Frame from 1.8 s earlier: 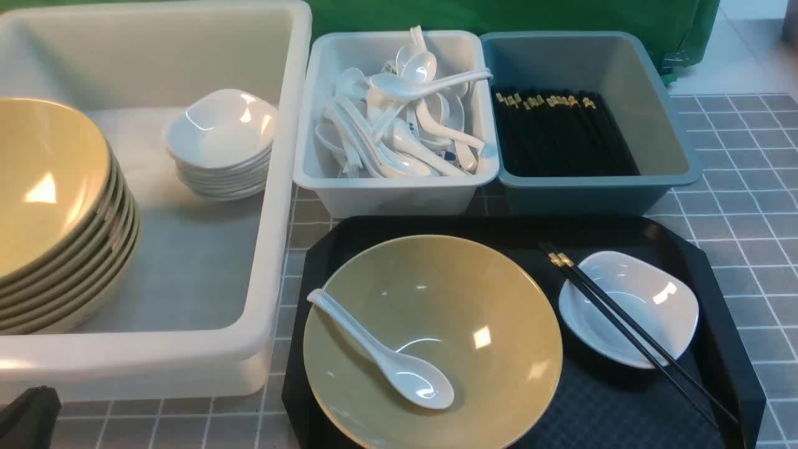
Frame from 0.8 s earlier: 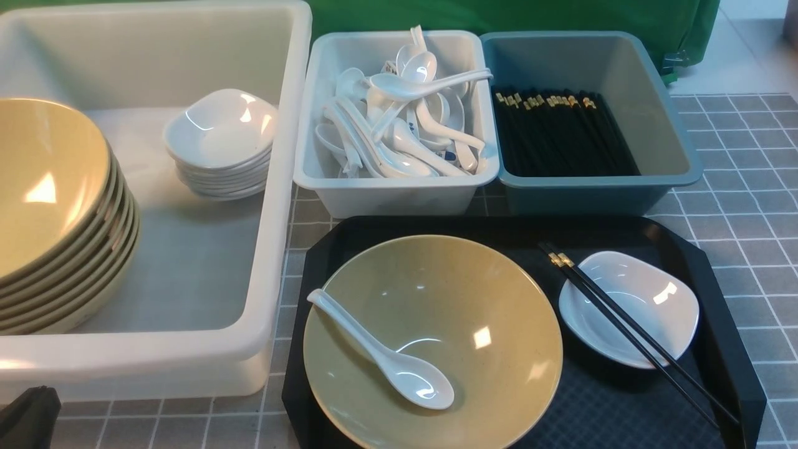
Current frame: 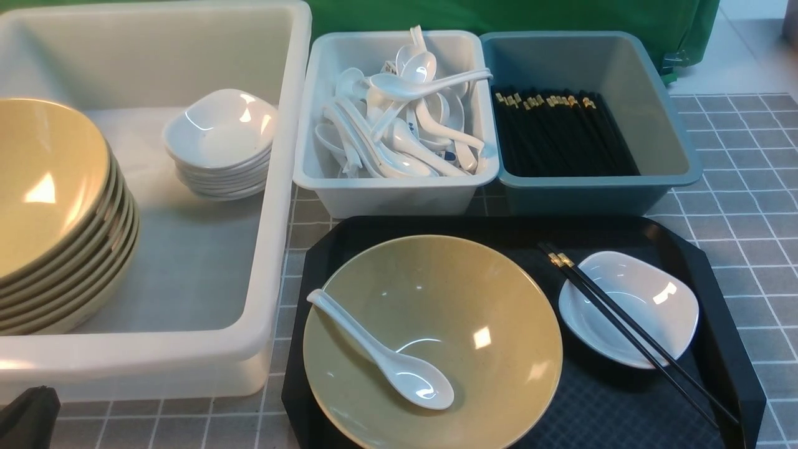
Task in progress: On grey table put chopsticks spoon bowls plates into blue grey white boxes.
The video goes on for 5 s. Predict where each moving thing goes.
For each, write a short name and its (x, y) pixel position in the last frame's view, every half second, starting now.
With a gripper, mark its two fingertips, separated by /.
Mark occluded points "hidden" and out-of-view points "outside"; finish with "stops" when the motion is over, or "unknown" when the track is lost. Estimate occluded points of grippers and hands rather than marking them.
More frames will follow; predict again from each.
black chopsticks with gold bands: (638, 335) (638, 335) (638, 335) (638, 335) (638, 335) (638, 335) (637, 335) (641, 327) (660, 148) (606, 46) hidden
robot's left gripper: (48, 400)/(48, 400) (80, 374)/(80, 374) (46, 342)/(46, 342) (64, 252)/(64, 252) (325, 309)/(325, 309) (383, 329)/(383, 329) (382, 330)/(382, 330) (381, 328)/(381, 328) (400, 251)/(400, 251) (423, 28)/(423, 28) (354, 78)/(354, 78)
robot's right gripper: outside outside outside outside (684, 337)/(687, 333) (604, 326)/(637, 299) (594, 324)/(615, 308) (599, 315)/(610, 307) (626, 130)/(640, 124) outside (555, 80)/(589, 77)

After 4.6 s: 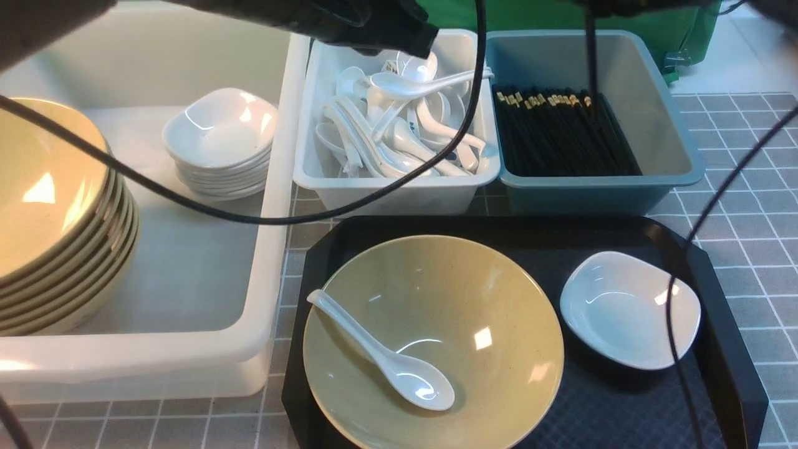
black chopsticks with gold bands: (591, 31) hidden hidden hidden hidden hidden (590, 137) stops
white soup spoon: (387, 355) (387, 355) (387, 355) (389, 333) (400, 219) (411, 106) (428, 57) (425, 107) (429, 114) stops
large tan bowl: (433, 343) (433, 343) (433, 343) (433, 343) (433, 343) (433, 343) (433, 343) (433, 343) (431, 343) (434, 329) (389, 295)
robot's left gripper: (421, 26)/(421, 26) (317, 85)/(317, 85) (189, 339)/(189, 339) (120, 403)/(120, 403) (118, 399)/(118, 399) (196, 274)/(196, 274) (272, 123)/(272, 123) (268, 139)/(280, 144) (354, 215)/(392, 249) (373, 272)/(400, 295) (364, 179)/(365, 179)
robot's right gripper: (574, 3)/(587, 2) (564, 79)/(603, 73) (487, 199)/(517, 167) (350, 353)/(372, 308) (356, 354)/(362, 341) (362, 79)/(373, 65) (405, 6)/outside outside (664, 97)/(667, 94) (725, 254)/(728, 250) (606, 198)/(608, 195)

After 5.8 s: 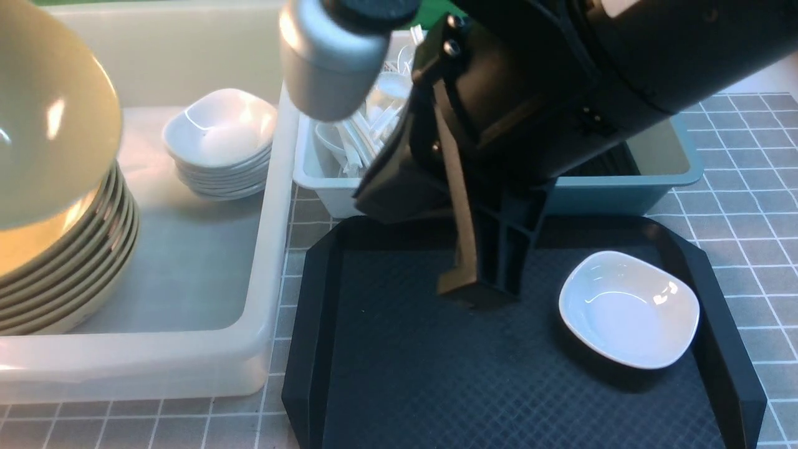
large tan bowl: (10, 110) (15, 166) (8, 181) stops
small white dish: (628, 309) (628, 309) (628, 309) (628, 309) (628, 309) (631, 312) (609, 264) (413, 31) (182, 40) (206, 101) (213, 121)
robot's left gripper: outside outside outside (218, 79)/(225, 82) (545, 249)/(551, 256) (566, 260)/(603, 299) (609, 265)/(611, 266) outside (138, 16)/(139, 16) (180, 86)/(189, 87) (128, 13)/(181, 20)
robot's right gripper: (380, 210)/(381, 203) (400, 205)/(402, 197) (406, 200)/(407, 193) (580, 154)/(584, 149) outside outside outside (586, 232)/(589, 226) (482, 271)/(485, 265) (489, 266)/(492, 261) (489, 269)/(492, 264)

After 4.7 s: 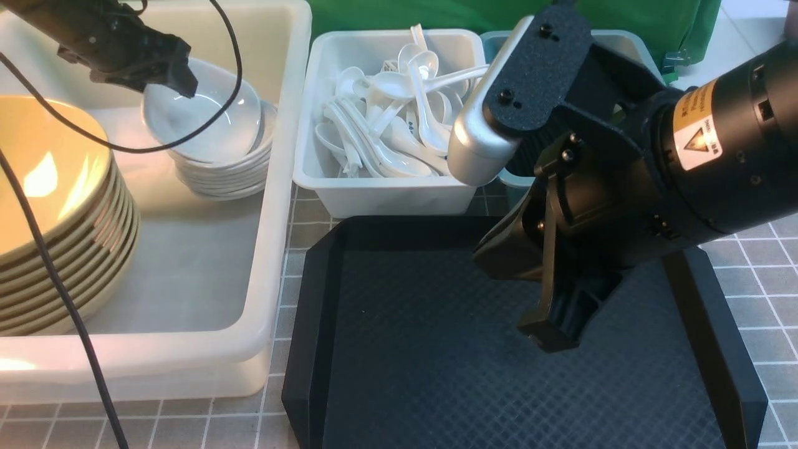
small white dish: (202, 111) (221, 127) stops
robot's left gripper: (168, 84)/(198, 86) outside outside outside outside outside outside outside outside outside outside
robot's right gripper: (488, 267)/(491, 261) (490, 247)/(493, 242) (529, 181)/(533, 175) (704, 196)/(709, 188) (707, 206)/(713, 197) (719, 219)/(725, 210) outside outside stops

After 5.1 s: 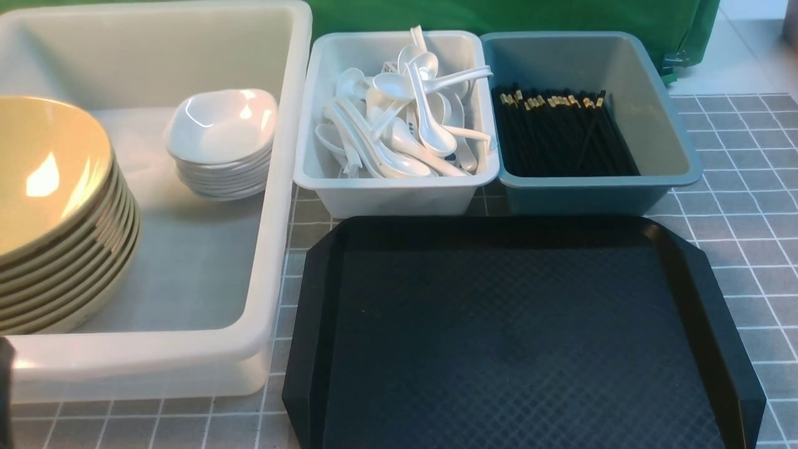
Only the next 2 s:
robot's left gripper: outside (44, 400)/(44, 400) stops

